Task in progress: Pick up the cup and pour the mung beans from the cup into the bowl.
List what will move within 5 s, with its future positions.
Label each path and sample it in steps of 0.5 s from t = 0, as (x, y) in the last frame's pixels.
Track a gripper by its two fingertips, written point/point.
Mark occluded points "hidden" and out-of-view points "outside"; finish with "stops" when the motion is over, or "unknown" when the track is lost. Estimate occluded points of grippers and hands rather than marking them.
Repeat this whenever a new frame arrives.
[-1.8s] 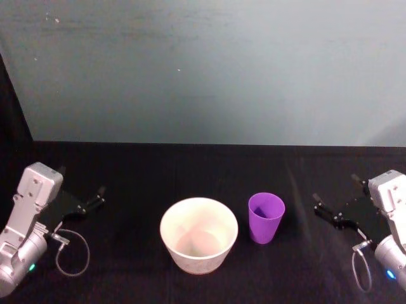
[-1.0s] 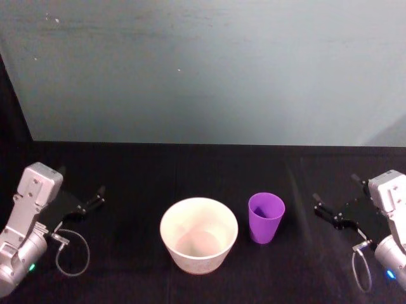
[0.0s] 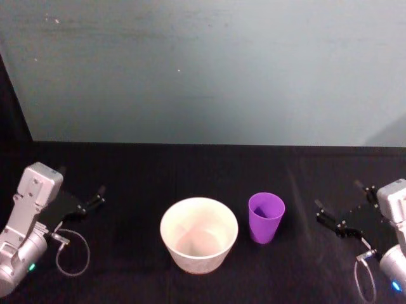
purple cup: (266, 217) (266, 217) (266, 217) (266, 217) (266, 217) (265, 217) (264, 217) (264, 217) (264, 217) (267, 208) (272, 195)
robot's right gripper: (320, 205)/(357, 187) (303, 236)/(339, 216) (268, 244)/(299, 222) (256, 231)/(286, 211) (250, 222)/(280, 202) (248, 223)/(278, 203) (249, 222)/(277, 203) (252, 220)/(274, 205) (252, 219)/(274, 205) (253, 219)/(274, 205) (259, 211)/(282, 197)

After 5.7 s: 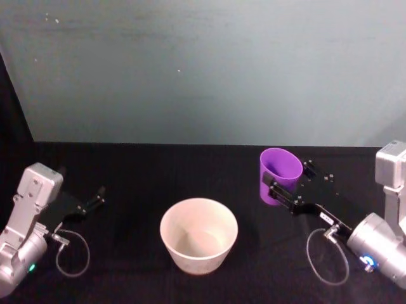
purple cup: (279, 175) (279, 170) (280, 162) (281, 151) (283, 139) stops
robot's right gripper: (267, 177)/(291, 162) (267, 174)/(290, 159) (269, 157)/(292, 140) (271, 140)/(294, 122) stops

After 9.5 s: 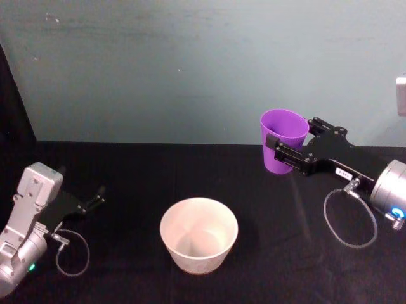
purple cup: (283, 140) (283, 140) (283, 140) (283, 140) (266, 149) (251, 160) (248, 172) (244, 177) (239, 179) (235, 180) (232, 184)
mung beans: hidden hidden hidden hidden hidden hidden hidden hidden hidden (218, 193) (206, 217)
robot's right gripper: (271, 141)/(294, 124) (271, 142)/(294, 124) (271, 141)/(294, 124) (271, 142)/(294, 124) (259, 140)/(281, 123) (240, 168)/(259, 148) (241, 190)/(256, 162) (239, 194)/(245, 163) (238, 194)/(237, 163) (229, 199)/(222, 170) (226, 204)/(216, 176)

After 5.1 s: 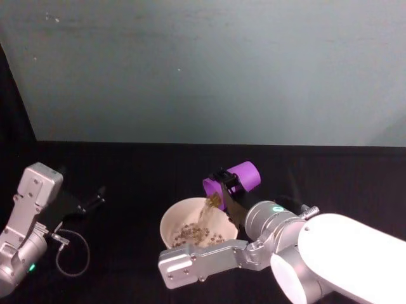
purple cup: (231, 185) (233, 185) (233, 183) (233, 179) (233, 175) (238, 170) (246, 166) (250, 166) (257, 177) (262, 185) (263, 186)
mung beans: (202, 223) (198, 239) stops
robot's right gripper: (226, 205)/(216, 177) (230, 206)/(217, 180) (231, 204)/(217, 180) (233, 201)/(216, 178) (233, 196)/(214, 176) (237, 192)/(219, 170) (245, 183)/(236, 155) (246, 183)/(252, 151) (250, 192)/(266, 164) (254, 197)/(273, 172) (253, 198)/(272, 172)

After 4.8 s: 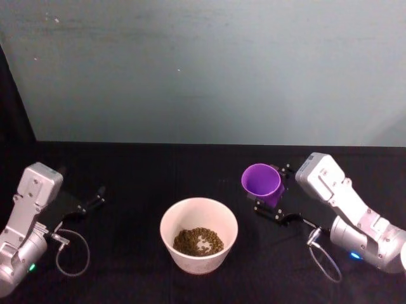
purple cup: (263, 186) (262, 186) (282, 191) (291, 199) (286, 206) (284, 209) (283, 210) stops
robot's right gripper: (254, 198)/(273, 172) (253, 197)/(272, 173) (272, 193)/(293, 174) (282, 200)/(301, 187) (275, 208)/(295, 195) (274, 210)/(294, 196) (273, 212)/(292, 198) (272, 213)/(291, 199) (272, 213)/(292, 199) (272, 213)/(292, 199) (269, 216)/(296, 197)

